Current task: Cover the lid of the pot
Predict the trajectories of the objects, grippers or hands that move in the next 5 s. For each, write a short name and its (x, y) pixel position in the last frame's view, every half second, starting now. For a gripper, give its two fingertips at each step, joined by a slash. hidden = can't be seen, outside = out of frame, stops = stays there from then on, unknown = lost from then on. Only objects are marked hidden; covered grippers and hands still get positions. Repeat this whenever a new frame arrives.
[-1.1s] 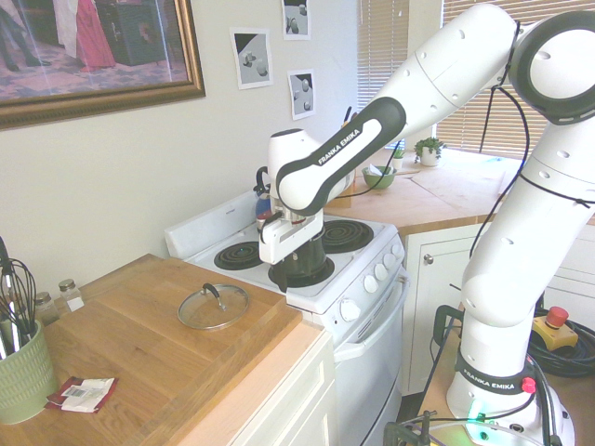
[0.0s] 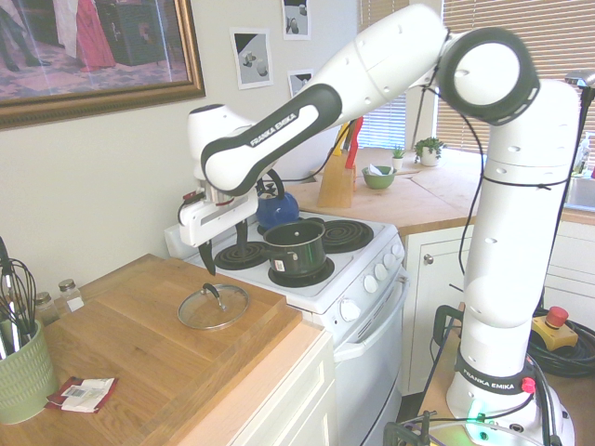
glass pot lid: (214, 306) (214, 306) (214, 306) (214, 306) (214, 306) (212, 298) (209, 278) (224, 233) (257, 209) (289, 212) (293, 221)
robot gripper: (214, 275)/(243, 251) (195, 292)/(228, 275) (198, 303)/(230, 285) (200, 299)/(223, 285) (203, 298)/(217, 289) (203, 290)/(211, 285) (201, 271)/(208, 266) (215, 224)/(224, 220) (249, 199)/(258, 195) (282, 202)/(291, 198) (287, 211)/(295, 207)

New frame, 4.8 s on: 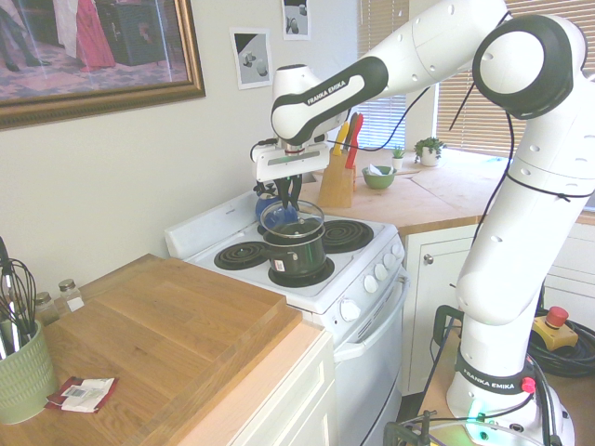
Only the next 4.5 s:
glass pot lid: (292, 218) (295, 225) (291, 226) (288, 226) (289, 227) (290, 227) (288, 224) (289, 224) (294, 230) (295, 233)
robot gripper: (285, 208)/(294, 204) (289, 215)/(297, 211) (283, 215)/(292, 211) (279, 215)/(288, 211) (281, 216)/(289, 212) (282, 217)/(290, 213) (280, 214)/(288, 210) (281, 214)/(289, 210) (285, 220)/(294, 216) (286, 226)/(295, 223)

